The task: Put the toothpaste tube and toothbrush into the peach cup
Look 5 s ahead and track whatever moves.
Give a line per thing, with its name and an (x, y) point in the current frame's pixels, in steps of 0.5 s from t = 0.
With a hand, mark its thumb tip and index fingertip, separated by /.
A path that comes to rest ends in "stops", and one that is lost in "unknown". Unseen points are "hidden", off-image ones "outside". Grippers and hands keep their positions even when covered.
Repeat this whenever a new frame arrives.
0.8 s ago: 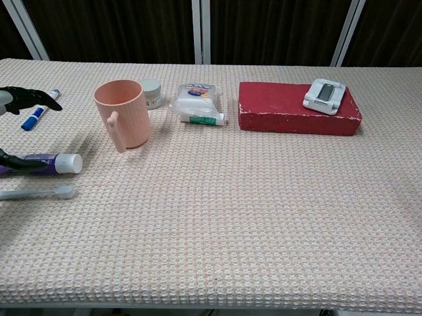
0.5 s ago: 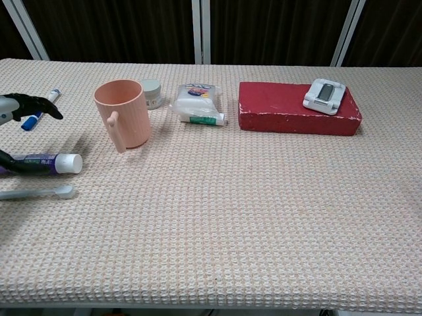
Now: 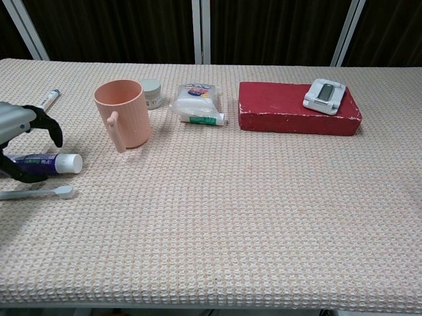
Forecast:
purple toothpaste tube: (37, 164) (37, 160) (33, 142) (9, 49) (63, 21) (100, 41) (109, 49) (119, 77) (122, 89) (123, 99) (122, 100)
five-fingered robot hand: (47, 178)/(59, 146) (48, 169)/(57, 147) (41, 147)/(48, 128) outside (71, 0)/(70, 0) (102, 30)/(96, 18) (110, 43)/(104, 28) (120, 72)/(112, 54) (115, 69)/(114, 53) (105, 62)/(112, 46) (54, 41)/(59, 24)

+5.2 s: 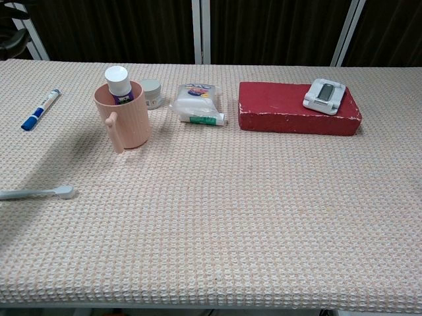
white toothbrush: (25, 194) (25, 194) (25, 194) (25, 194) (25, 194) (23, 192) (15, 152) (27, 65) (82, 3) (117, 32) (134, 86)
five-fingered robot hand: (26, 33)/(29, 16) outside (16, 196)/(30, 180) (16, 199)/(29, 186) (12, 199)/(22, 189) (10, 197)/(17, 189) (6, 160)/(13, 154) (23, 74)/(32, 72) (79, 0)/(89, 0) (117, 34)/(124, 28) (117, 43)/(133, 28)

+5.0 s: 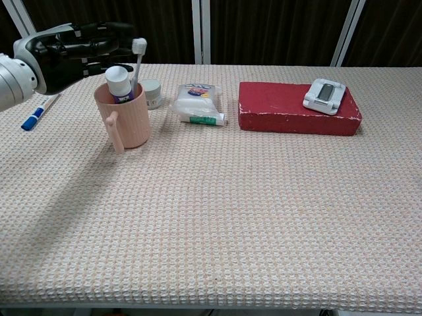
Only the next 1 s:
five-fingered robot hand: (117, 43)/(133, 28) (82, 13)/(102, 2) outside

